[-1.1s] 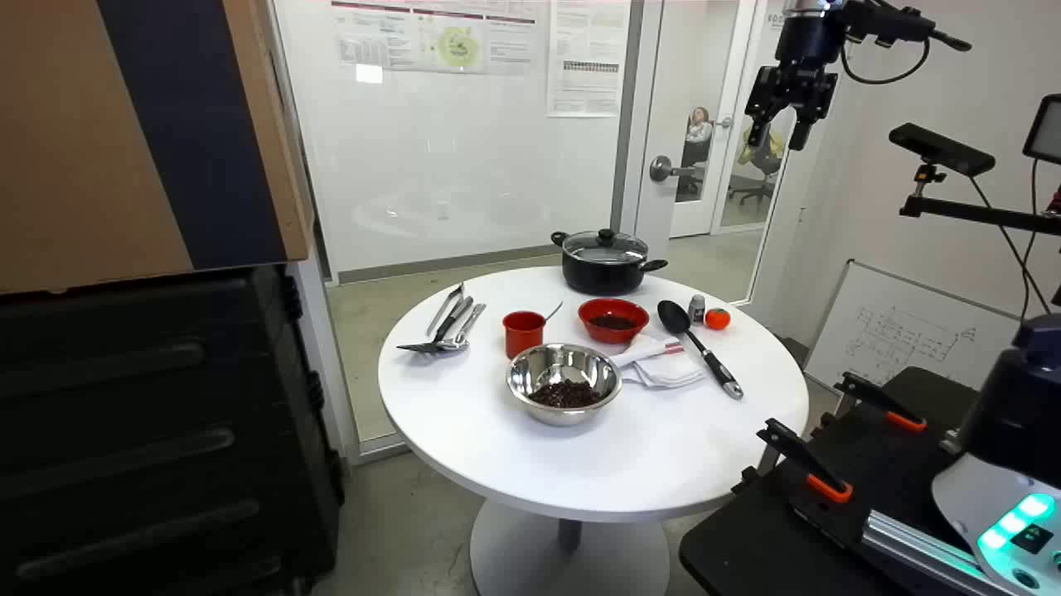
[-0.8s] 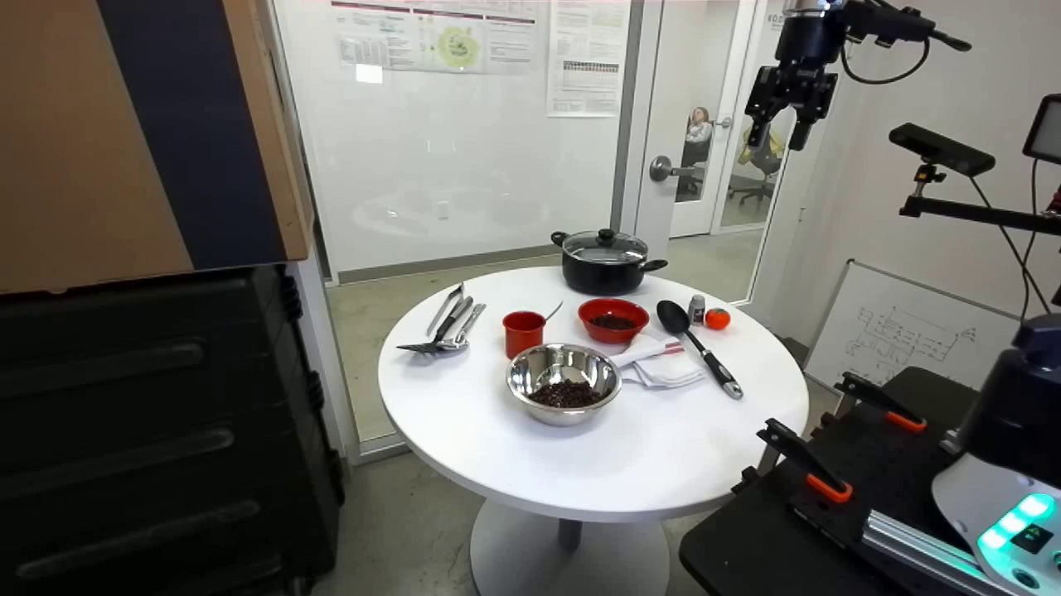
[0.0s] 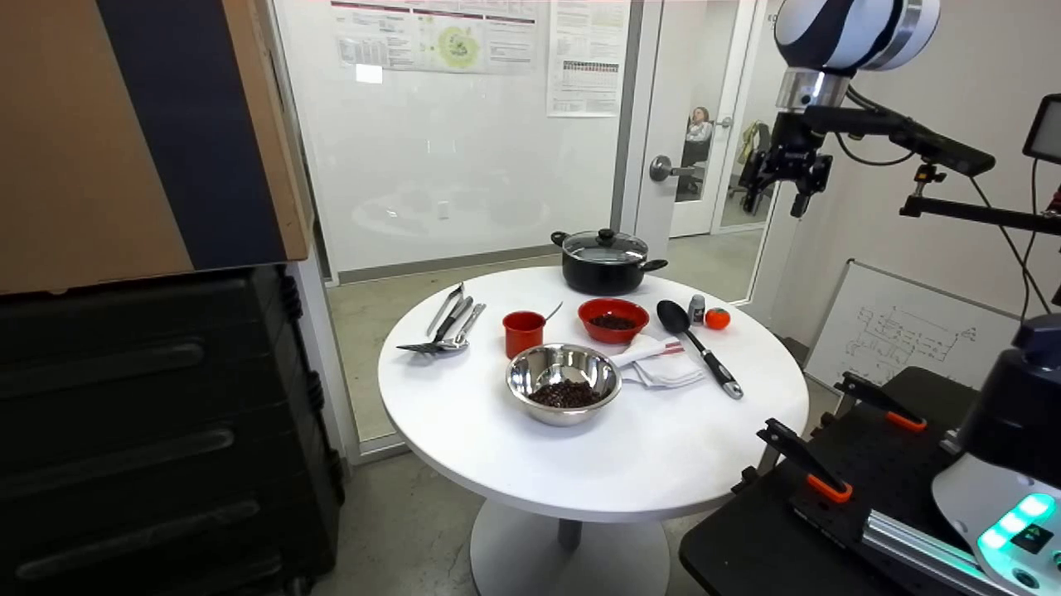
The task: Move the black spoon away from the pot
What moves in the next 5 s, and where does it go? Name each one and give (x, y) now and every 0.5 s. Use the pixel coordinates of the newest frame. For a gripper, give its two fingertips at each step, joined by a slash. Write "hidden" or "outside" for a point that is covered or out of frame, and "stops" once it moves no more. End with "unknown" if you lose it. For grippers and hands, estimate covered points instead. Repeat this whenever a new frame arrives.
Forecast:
black serving spoon: (698, 346) (698, 346) (698, 346) (698, 346) (698, 346) (698, 346) (698, 346) (701, 344) (697, 344) (700, 329) (693, 310)
gripper: (794, 216)/(751, 216) (792, 278)/(750, 284) (785, 281)/(743, 288) (791, 316)/(752, 328) (782, 353)/(747, 369) (765, 359)/(732, 375) (757, 362)/(724, 378) (749, 374)/(720, 387) (738, 380)/(725, 386) (739, 375)/(725, 379) (735, 337)/(723, 341)

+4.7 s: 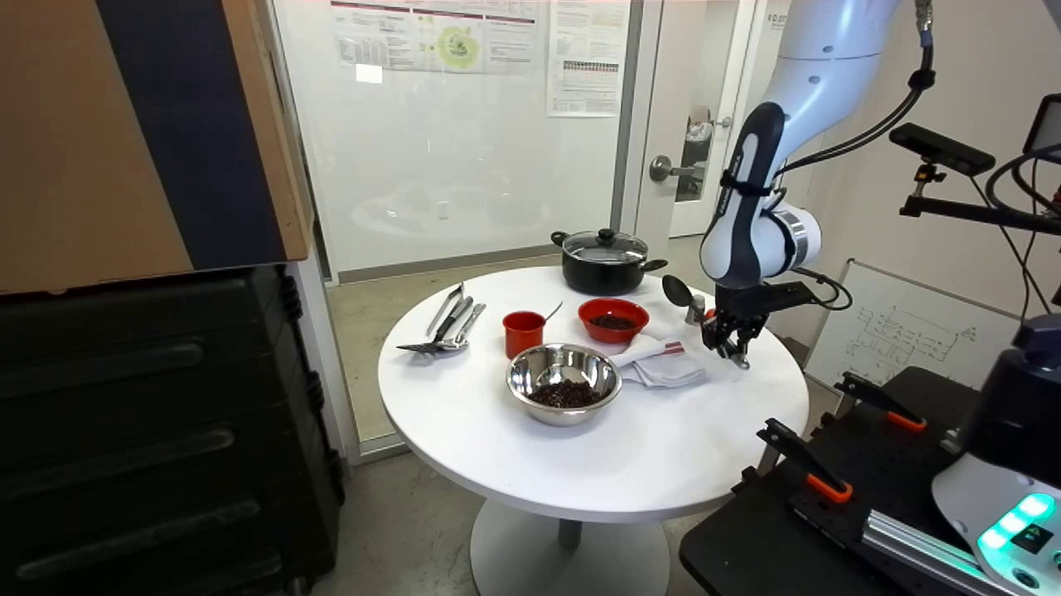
black serving spoon: (703, 320) (684, 301) (674, 308) (664, 317) (663, 334) (668, 358) (679, 382) (678, 392) (677, 399) (693, 412) (692, 414)
gripper: (738, 358)/(724, 362) (732, 330)/(721, 337) (732, 327)/(726, 337) (730, 330)/(726, 340) (729, 338)/(733, 349) (728, 340)/(737, 351) (730, 358)/(746, 367) (714, 339)/(730, 347) (728, 367)/(742, 377) (745, 388)/(762, 402) (731, 377)/(764, 406)

